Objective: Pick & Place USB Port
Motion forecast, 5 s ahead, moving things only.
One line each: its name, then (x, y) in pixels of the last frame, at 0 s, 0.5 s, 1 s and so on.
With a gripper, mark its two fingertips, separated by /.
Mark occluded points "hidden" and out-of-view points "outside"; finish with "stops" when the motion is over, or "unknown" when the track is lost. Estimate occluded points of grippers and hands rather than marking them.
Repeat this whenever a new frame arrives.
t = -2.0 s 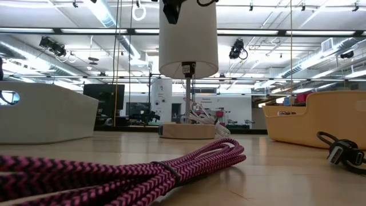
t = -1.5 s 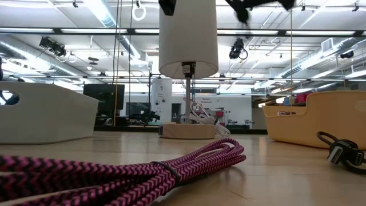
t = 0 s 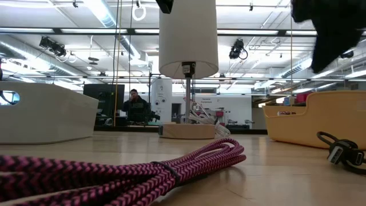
black USB cable: (346, 152) (346, 152) (346, 152) (346, 152) (346, 152) (346, 152) (346, 152) (345, 153) (335, 152) (313, 33) (328, 56)
robot's right gripper: (313, 67)/(316, 72) outside/(332, 26) outside outside outside/(354, 72) outside/(320, 84) outside/(332, 126) outside/(336, 151) (365, 159)/(361, 158) (308, 39)/(308, 39) (308, 46)/(308, 46)

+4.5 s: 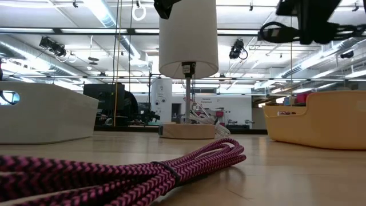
black USB cable: (313, 33) (328, 56) (331, 68) hidden hidden hidden hidden hidden hidden hidden hidden
pink braided cable: (123, 177) (123, 177) (123, 177) (123, 177) (123, 177) (123, 177) (123, 177) (123, 177) (123, 177) (123, 177) (133, 178)
robot's left gripper: outside outside outside outside outside (185, 8)/outside (126, 26)/outside (117, 94)/(113, 59) (146, 137)/(149, 114) (177, 148)/(183, 123) (216, 158)/(224, 137)
robot's right gripper: (308, 39)/(308, 39) (308, 46)/(308, 46) (321, 76)/(321, 76) (311, 75)/(314, 76) (303, 74)/(308, 74) (296, 71)/(298, 72) (293, 70)/(295, 71) (291, 69)/(293, 70) (290, 68)/(292, 70) (287, 67)/(289, 69) (286, 66)/(288, 68)

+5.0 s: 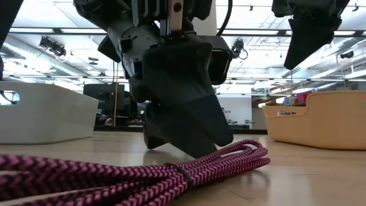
pink braided cable: (133, 178) (138, 179) (128, 156) (118, 134) (104, 70) (77, 41) hidden hidden hidden hidden hidden
robot's left gripper: (216, 158)/(224, 137) (223, 169)/(232, 149) (225, 165)/(228, 155) (221, 130)/(221, 130) (157, 23)/(157, 23) (94, 25)/(94, 25) (78, 47)/(78, 47) (76, 62)/(76, 62) (59, 87)/(59, 87) (66, 89)/(69, 90) (51, 58)/(50, 58)
robot's right gripper: (286, 66)/(288, 68) (286, 66)/(287, 68) (285, 66)/(287, 68) (285, 66)/(287, 68) (285, 66)/(287, 68) (283, 65)/(285, 67) (283, 65)/(285, 67) (282, 64)/(284, 66) (281, 63)/(282, 65) (276, 60)/(277, 62) (272, 59)/(273, 61)

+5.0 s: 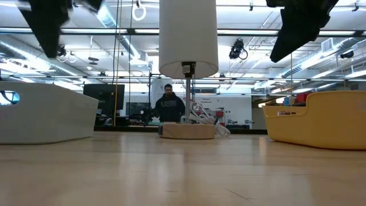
green cable: hidden hidden hidden hidden hidden hidden (26, 56) (32, 42) (41, 60) hidden hidden
robot's left gripper: (51, 58)/(50, 58) outside outside outside outside outside outside (39, 13)/(39, 12) (54, 64)/(55, 63) (60, 92)/(61, 92) (63, 93)/(69, 91)

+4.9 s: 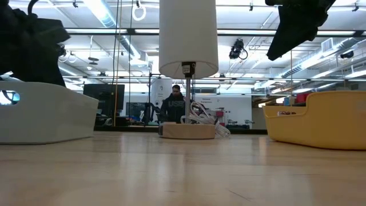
robot's left gripper: (61, 94)/(66, 93) (87, 45)/(88, 44) (104, 9)/(105, 9) (95, 7)/(89, 0) (108, 37)/(103, 31) (109, 48)/(104, 42) (110, 48)/(104, 42) (110, 60)/(105, 54) (109, 59)/(104, 53) (85, 9)/outside (80, 0)/outside
robot's right gripper: (269, 56)/(270, 59) (259, 49)/(260, 50) (248, 44)/(251, 44) (275, 23)/(273, 28) (307, 1)/(301, 8) (305, 38)/(299, 44) (282, 57)/(281, 61) (284, 58)/(282, 63) (284, 57)/(282, 62) (285, 46)/(283, 51) (285, 46)/(283, 52)

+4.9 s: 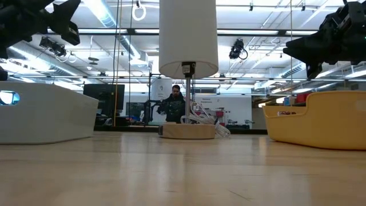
robot's left gripper: outside (82, 3)/outside (86, 18)/(75, 8) (97, 51)/(90, 46) stops

